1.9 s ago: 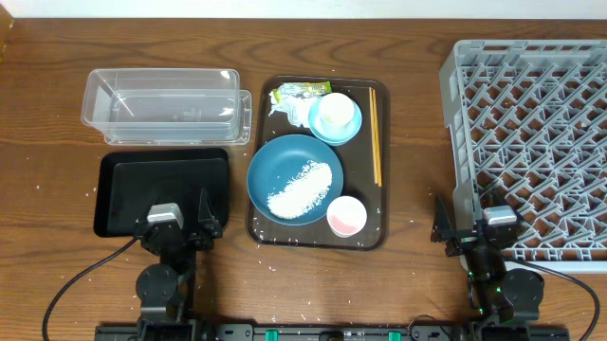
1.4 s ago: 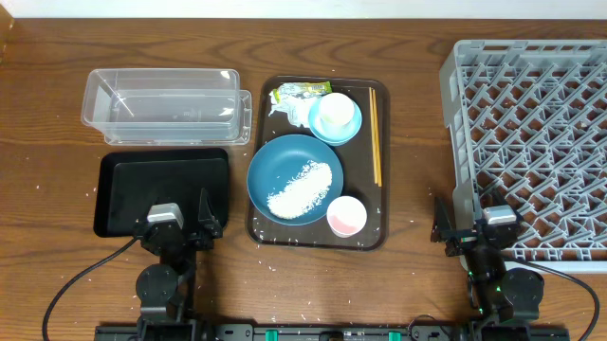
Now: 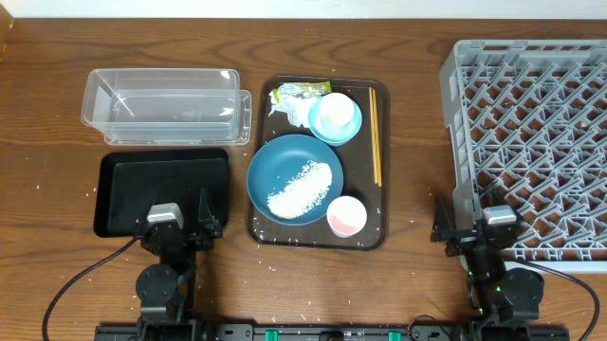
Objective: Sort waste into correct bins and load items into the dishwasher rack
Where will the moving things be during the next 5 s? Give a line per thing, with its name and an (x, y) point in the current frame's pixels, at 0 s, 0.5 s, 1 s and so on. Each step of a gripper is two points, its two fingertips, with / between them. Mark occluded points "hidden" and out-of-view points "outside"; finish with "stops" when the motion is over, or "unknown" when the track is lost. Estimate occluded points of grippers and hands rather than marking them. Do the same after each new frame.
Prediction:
left gripper: (155, 192)/(204, 189) (155, 192)/(204, 189) (168, 195)/(214, 194) (202, 203)/(238, 207) (235, 211)/(262, 219) (269, 215)/(276, 220) (301, 211)/(313, 216) (334, 207)/(349, 212) (341, 197)/(358, 202) (281, 188)/(293, 194) (238, 182)/(252, 194)
right gripper: (438, 197)/(495, 193) (438, 197)/(495, 193) (438, 197)/(495, 193) (438, 197)/(495, 193) (438, 197)/(495, 193) (438, 197)/(495, 193) (438, 197)/(495, 193) (438, 197)/(495, 193) (438, 197)/(495, 193) (438, 197)/(495, 193) (418, 218)/(468, 194)

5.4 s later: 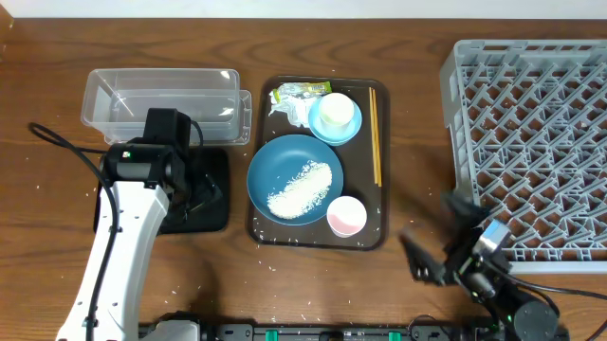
pink cup: (346, 216) (346, 216) (346, 216) (346, 216) hidden hidden hidden hidden (362, 211) (425, 134) (524, 70)
right gripper: (402, 234)/(446, 195) (415, 248)/(431, 201) (416, 208)/(436, 160) (396, 214)/(396, 171) (348, 246)/(331, 214) (321, 255)/(305, 227) (322, 251)/(310, 226) (326, 247)/(318, 225) (341, 232)/(337, 212) (411, 146)/(406, 129) (531, 79)/(528, 69)

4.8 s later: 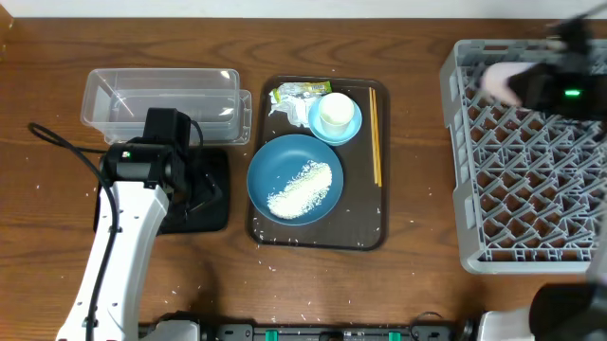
pink cup: (506, 82) (549, 51) (525, 72) (527, 84) (529, 96) (531, 108) (531, 109) (532, 112) (534, 115) (535, 115) hidden
right gripper: (514, 89)/(510, 80) (557, 63)/(556, 54) (540, 78)/(539, 69) outside outside outside (555, 79)/(554, 61) (542, 97)/(531, 79) (553, 108)/(538, 91) (535, 97)/(524, 77) (377, 128)/(373, 96)

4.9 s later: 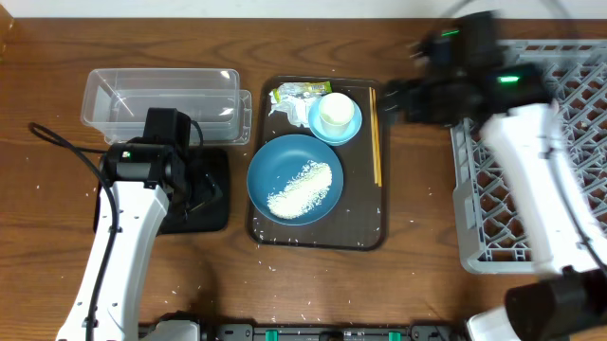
large blue plate: (295, 179) (295, 179) (295, 179) (295, 179) (295, 179) (295, 179) (293, 179) (293, 179) (284, 195) (286, 188) (265, 172)
white rice: (301, 191) (301, 191) (301, 191) (301, 191) hidden (301, 191) (299, 190) (298, 189) (296, 199) (293, 191) (254, 181)
left gripper: (203, 178)/(220, 194) (203, 178)/(220, 194) (203, 178)/(220, 194) (254, 176)/(267, 193) (327, 188)/(348, 192) (332, 191)/(352, 199) (334, 192)/(354, 202) (333, 195)/(352, 205) (326, 203)/(341, 210) (324, 190)/(337, 195) (298, 174)/(309, 177)
right gripper: (387, 121)/(384, 90) (335, 153)/(329, 121) (467, 118)/(473, 85) (512, 126)/(525, 91) stops

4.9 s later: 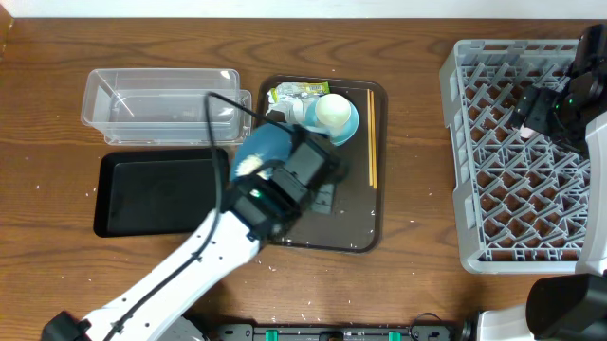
large blue plate: (271, 170) (239, 176) (218, 167) (193, 161) (169, 156) (156, 152) (156, 152) (175, 164) (249, 184) (292, 182) (290, 186)
white rice: (258, 176) (237, 201) (216, 189) (194, 197) (179, 204) (176, 201) (176, 201) (175, 198) stops
left gripper: (306, 179)/(318, 183) (266, 154)/(275, 154) (226, 138)/(235, 138) (182, 133)/(190, 131) (145, 132)/(152, 128) (129, 132)/(137, 128) (130, 132)/(138, 128) (148, 143)/(156, 139) (261, 177)/(268, 176) (323, 185)/(334, 187) (330, 186)/(343, 190)

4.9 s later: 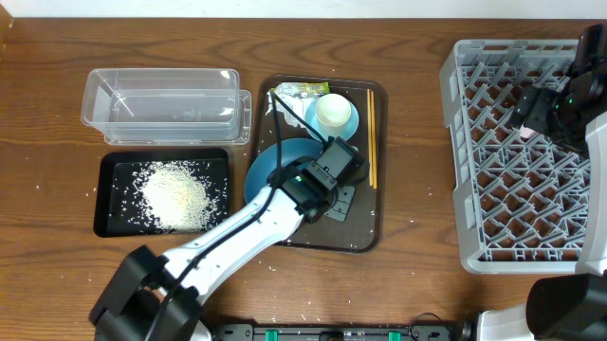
large blue plate: (290, 185) (289, 191) (294, 194) (294, 194) (294, 194) (301, 203) (306, 209) stops
dark brown serving tray: (316, 164) (316, 164) (316, 164) (316, 164) (316, 164) (321, 171) (325, 176) stops
small light blue bowl: (332, 121) (332, 121) (332, 121) (332, 121) (332, 121) (337, 128) (341, 133) stops
white cup: (333, 113) (333, 113) (333, 113) (333, 113) (333, 113) (339, 120) (343, 124) stops
wooden chopsticks: (372, 138) (372, 138) (372, 138) (372, 138) (372, 138) (377, 145) (381, 149) stops
green and silver wrapper: (299, 92) (299, 92) (299, 92) (299, 92) (299, 92) (304, 98) (307, 103) stops
crumpled white napkin: (289, 110) (289, 110) (289, 110) (289, 110) (289, 110) (295, 117) (298, 122) stops
left gripper: (330, 184)/(342, 188) (330, 194)/(343, 199) (333, 195)/(351, 200) (356, 207)/(378, 215) (363, 223)/(381, 234) (373, 239)/(391, 251) (384, 246)/(403, 256) (345, 211)/(365, 218) (255, 165)/(273, 174) (199, 162)/(217, 181) (188, 161)/(206, 183)
right gripper: (512, 126)/(525, 91) (512, 126)/(525, 91) (512, 126)/(525, 91) (512, 126)/(525, 91) (512, 126)/(525, 91) (512, 126)/(525, 91) (512, 126)/(525, 91) (512, 126)/(525, 91) (512, 126)/(525, 91) (512, 126)/(525, 91) (468, 108)/(482, 79)

